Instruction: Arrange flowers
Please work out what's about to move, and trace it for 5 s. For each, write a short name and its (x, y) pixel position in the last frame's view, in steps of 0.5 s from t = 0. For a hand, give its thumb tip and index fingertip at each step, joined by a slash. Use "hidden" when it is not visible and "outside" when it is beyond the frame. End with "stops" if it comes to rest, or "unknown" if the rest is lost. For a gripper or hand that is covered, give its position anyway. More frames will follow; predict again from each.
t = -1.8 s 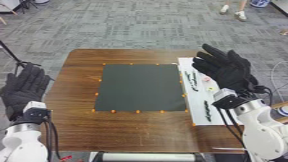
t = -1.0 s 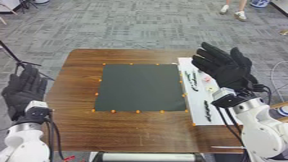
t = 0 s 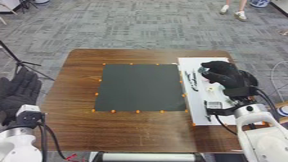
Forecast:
short dark green sprig: (207, 111) (207, 111) (207, 111) (207, 111) (207, 111) (207, 110) (207, 110) (195, 103) (179, 95) (163, 86) hidden
left black-gloved robot hand: (4, 78)/(24, 68) (5, 78)/(25, 68) (2, 80)/(22, 69) (1, 81)/(21, 70) (1, 81)/(22, 70) (1, 81)/(22, 70) (1, 81)/(22, 70) (1, 82)/(20, 71) (0, 85)/(17, 72) (0, 87)/(14, 73) (2, 84)/(18, 72)
right black-gloved robot hand: (203, 74)/(202, 64) (201, 106)/(218, 92) (205, 108)/(222, 94) (201, 114)/(216, 100) (205, 113)/(215, 100) (203, 113)/(212, 101) (202, 112)/(209, 101) (189, 106)/(195, 95) (174, 98)/(180, 88) (159, 90)/(164, 81) (142, 92)/(147, 83)

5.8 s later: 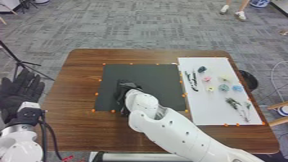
left black-gloved robot hand: (5, 78)/(25, 69) (6, 78)/(26, 69) (8, 76)/(27, 68) (7, 77)/(27, 68) (1, 80)/(20, 69) (0, 86)/(7, 72) (0, 89)/(1, 74) (0, 89)/(3, 74) (0, 89)/(5, 73) (0, 88)/(9, 73) (0, 87)/(14, 73)
right black-gloved robot hand: (115, 95)/(118, 86) (111, 100)/(114, 89) (110, 99)/(114, 87) (106, 97)/(114, 85) (123, 84)/(132, 67) (196, 71)/(211, 56) (244, 80)/(268, 67) (249, 99)/(268, 85) (241, 109)/(257, 96) (239, 113)/(255, 101) (241, 115)/(252, 106)

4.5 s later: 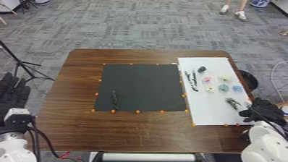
bushy branched green sprig: (239, 108) (239, 108) (245, 106) (231, 89) (194, 82) (148, 85) (142, 92) (140, 95) (138, 98) (139, 97) (140, 95)
left black-gloved robot hand: (0, 88)/(9, 73) (0, 87)/(14, 73) (0, 85)/(16, 73) (0, 84)/(17, 73) (5, 83)/(22, 72) (11, 82)/(29, 72) (18, 81)/(36, 72) (20, 80)/(37, 71) (21, 78)/(38, 70) (20, 78)/(37, 70) (18, 79)/(36, 71)
right black-gloved robot hand: (239, 113)/(255, 101) (241, 115)/(252, 106) (244, 112)/(253, 105) (232, 97)/(239, 91) (195, 90)/(201, 83) (149, 88)/(154, 81) (141, 93)/(146, 86) (138, 98)/(143, 89) (134, 103)/(140, 93) (133, 103)/(140, 92) (132, 102)/(141, 89)

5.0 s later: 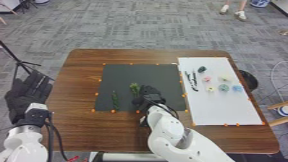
left black-gloved robot hand: (18, 79)/(36, 71) (17, 80)/(35, 72) (17, 79)/(35, 72) (17, 79)/(35, 72) (17, 80)/(34, 72) (15, 81)/(33, 73) (13, 82)/(30, 73) (10, 83)/(28, 73) stops
right black-gloved robot hand: (132, 102)/(141, 89) (134, 98)/(142, 86) (130, 101)/(137, 89) (130, 104)/(138, 94) (128, 106)/(138, 94) (129, 102)/(140, 89) (145, 91)/(157, 78) (179, 77)/(193, 62) (186, 77)/(199, 63) (187, 81)/(196, 68) (187, 83)/(194, 71)

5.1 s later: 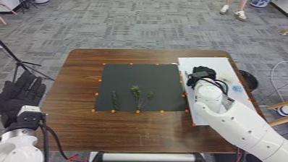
V-shaped dark green stem: (192, 81) (192, 81) (191, 81) (190, 84) (185, 86) (174, 82) (160, 88) (161, 93) (161, 98) (162, 100) (162, 100)
left black-gloved robot hand: (8, 81)/(27, 72) (8, 82)/(27, 71) (8, 82)/(27, 72) (9, 82)/(27, 73) (9, 83)/(27, 73) (9, 83)/(28, 73) (10, 83)/(29, 73) (11, 83)/(30, 74) stops
right black-gloved robot hand: (187, 83)/(194, 72) (189, 81)/(193, 70) (189, 81)/(192, 72) (187, 86)/(191, 76) (185, 89)/(190, 80) (177, 86)/(182, 78) (163, 92)/(169, 85) (164, 96)/(170, 89) (165, 100)/(171, 92) (165, 100)/(172, 92) (169, 95)/(176, 87)

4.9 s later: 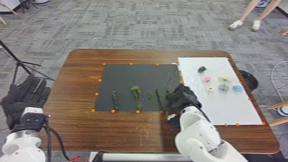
small pale yellow flower: (210, 89) hidden hidden hidden (210, 89) (210, 90) (196, 84) (175, 77) (143, 82) (121, 92) (114, 92)
left black-gloved robot hand: (13, 85)/(32, 75) (9, 85)/(28, 75) (9, 86)/(27, 76) (10, 86)/(29, 75) (10, 85)/(27, 75) (10, 85)/(28, 74) (15, 82)/(33, 72) (18, 79)/(37, 68) (13, 85)/(32, 74) (12, 86)/(31, 77) (12, 86)/(30, 77)
right black-gloved robot hand: (166, 98)/(174, 90) (182, 82)/(188, 76) (203, 88)/(207, 78) (204, 93)/(207, 83) (210, 94)/(212, 86) (209, 94)/(212, 87) (196, 87)/(198, 80) (177, 78)/(178, 72) (145, 81)/(146, 74) (123, 92)/(123, 84) (116, 91)/(115, 84)

